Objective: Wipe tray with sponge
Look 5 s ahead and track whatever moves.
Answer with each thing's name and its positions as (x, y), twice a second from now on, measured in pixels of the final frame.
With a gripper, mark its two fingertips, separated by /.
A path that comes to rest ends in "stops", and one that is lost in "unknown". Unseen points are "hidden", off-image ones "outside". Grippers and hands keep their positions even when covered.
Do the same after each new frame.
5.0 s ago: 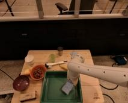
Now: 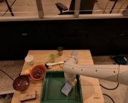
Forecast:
blue sponge: (67, 88) (67, 89) (66, 89) (66, 89) (65, 84) (62, 86) (62, 91) (67, 86) (59, 85) (60, 89) (65, 87)
robot's right gripper: (69, 83)/(69, 83) (69, 84)/(69, 83) (69, 84)/(68, 83) (69, 83)/(69, 82) (68, 80)/(67, 79) (61, 82)/(60, 82) (65, 85)/(64, 85) (68, 80)/(67, 80) (61, 81)/(60, 80) (60, 86)/(59, 86) (67, 81)/(66, 81)

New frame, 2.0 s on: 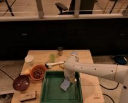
blue sponge: (65, 84) (62, 86) (62, 91) (67, 86) (59, 85) (60, 89) (65, 87) (61, 85) (59, 89) (65, 91) (67, 85)
robot's right gripper: (68, 80)/(67, 79) (61, 82)/(60, 82) (65, 85)/(64, 85) (68, 80)/(67, 80) (61, 81)/(60, 80) (60, 86)/(59, 86) (67, 81)/(66, 81) (63, 80)/(62, 79) (59, 85)/(58, 85) (66, 85)/(65, 85) (67, 80)/(67, 80)

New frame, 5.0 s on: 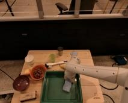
blue sponge: (67, 85) (62, 85) (65, 85) (68, 85) (69, 85) stops
robot's right gripper: (67, 80)/(67, 80) (62, 81)/(61, 81) (65, 85)/(65, 85) (69, 81)/(68, 81) stops

